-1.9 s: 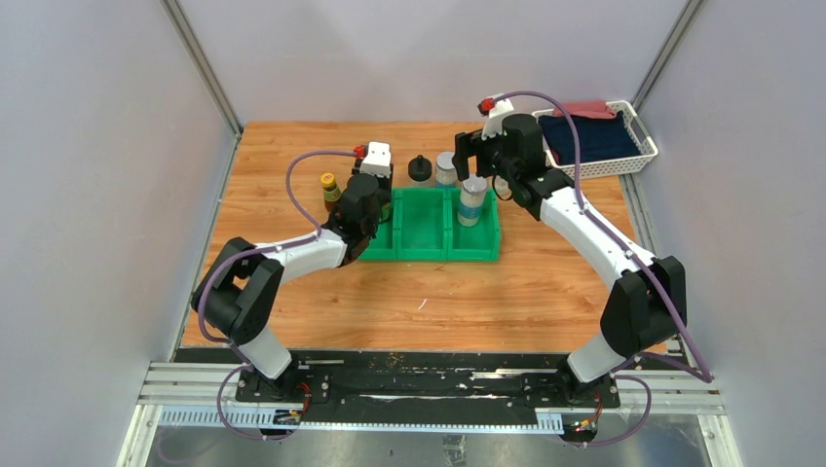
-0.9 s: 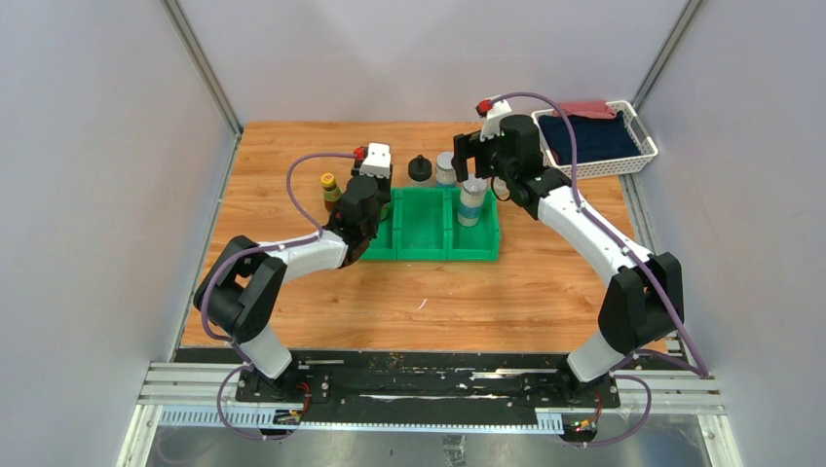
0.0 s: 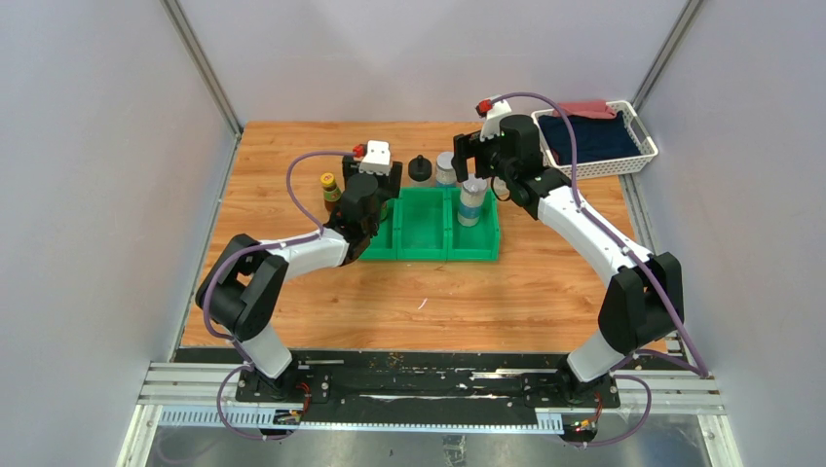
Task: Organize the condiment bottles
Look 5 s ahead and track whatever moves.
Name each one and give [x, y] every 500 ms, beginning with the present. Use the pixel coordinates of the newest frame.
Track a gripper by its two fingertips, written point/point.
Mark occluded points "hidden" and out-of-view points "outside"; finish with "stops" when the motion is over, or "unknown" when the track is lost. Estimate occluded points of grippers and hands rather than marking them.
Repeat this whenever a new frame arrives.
robot's left gripper: [360, 163]/[390, 167] [354, 154]/[391, 157] [320, 140]/[360, 134] [311, 190]/[350, 183] [288, 171]/[325, 160] [267, 135]/[304, 133] [269, 136]/[304, 141] [276, 137]/[308, 141] [290, 135]/[320, 137] stops
robot's right gripper: [453, 161]/[485, 150] [453, 161]/[485, 150] [452, 160]/[485, 148] [450, 160]/[482, 148] [439, 165]/[470, 150] [376, 183]/[400, 155] [338, 207]/[356, 177] [320, 195]/[342, 169] [318, 192]/[342, 168] [311, 199]/[334, 175] [309, 198]/[333, 175]

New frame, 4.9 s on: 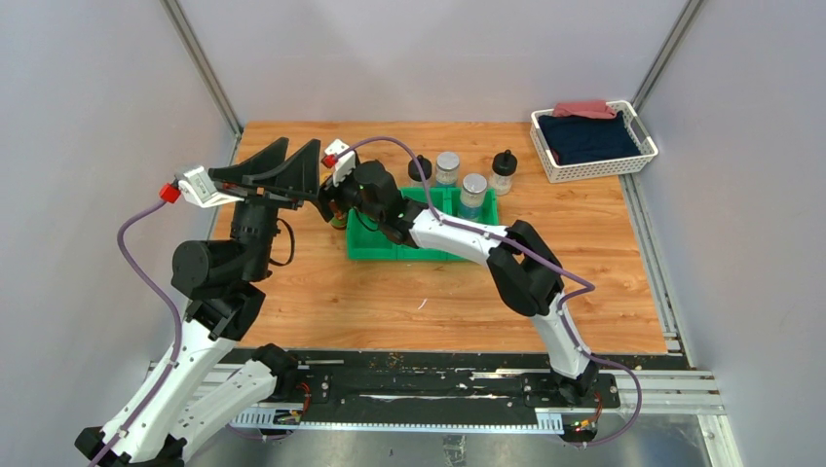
robot's left gripper: [289, 135]/[318, 137] [291, 136]/[320, 139] [293, 137]/[323, 141] [296, 139]/[326, 145] [299, 141]/[330, 147] [300, 141]/[330, 147] [302, 141]/[332, 147] [303, 141]/[333, 147] [300, 139]/[331, 145] [295, 133]/[327, 140] [285, 126]/[317, 134]

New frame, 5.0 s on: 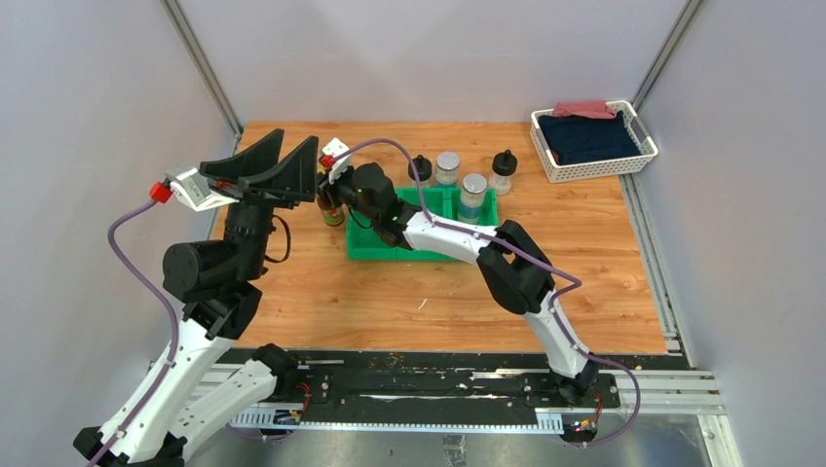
yellow-capped brown sauce bottle: [329, 200] [323, 195] [336, 201] [352, 207] [365, 211] [369, 210] stops
robot's right gripper: [309, 182]/[318, 173] [303, 177]/[313, 167] [324, 183]/[334, 172] [341, 195]/[351, 184] [347, 194]/[357, 183] [358, 184]/[370, 175] [360, 187]/[372, 179] stops

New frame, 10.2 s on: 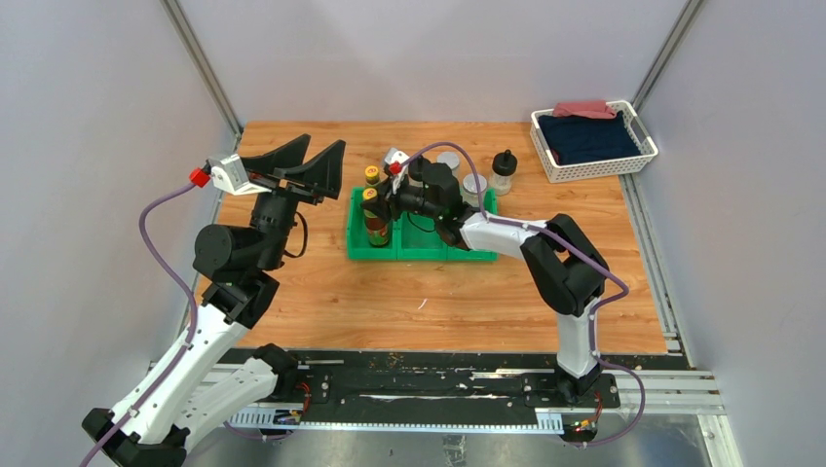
robot's left gripper: [310, 133]/[342, 139] [311, 133]/[343, 139] [312, 134]/[344, 140] [312, 134]/[344, 140] [313, 134]/[345, 140] [313, 134]/[345, 140] [313, 134]/[345, 140] [313, 134]/[345, 140] [313, 124]/[345, 131] [337, 94]/[371, 102] [375, 72]/[414, 79]
robot's right gripper: [360, 204]/[366, 194] [358, 204]/[364, 194] [358, 204]/[364, 194] [359, 204]/[364, 195] [357, 208]/[367, 193] [356, 212]/[367, 194] [355, 213]/[366, 193] [354, 209]/[365, 189] [357, 188]/[369, 164] [380, 180]/[399, 155] [416, 159]/[442, 139]

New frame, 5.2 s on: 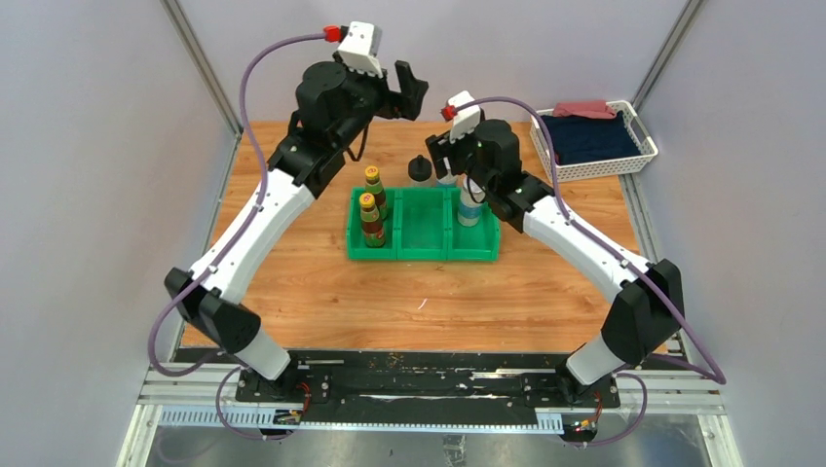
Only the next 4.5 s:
robot's left gripper: [388, 74]/[427, 83] [396, 85]/[434, 97] [398, 105]/[433, 118] [399, 127]/[431, 137] [396, 140]/[427, 151] [397, 147]/[427, 160] [386, 128]/[420, 138] [387, 121]/[423, 128] stops
robot's right gripper: [431, 150]/[459, 134] [470, 149]/[499, 141] [495, 136]/[525, 136] [496, 137]/[525, 137] [497, 137]/[526, 138] [483, 142]/[511, 140] [459, 154]/[483, 147] [440, 165]/[462, 151] [438, 168]/[459, 152] [436, 172]/[456, 156]

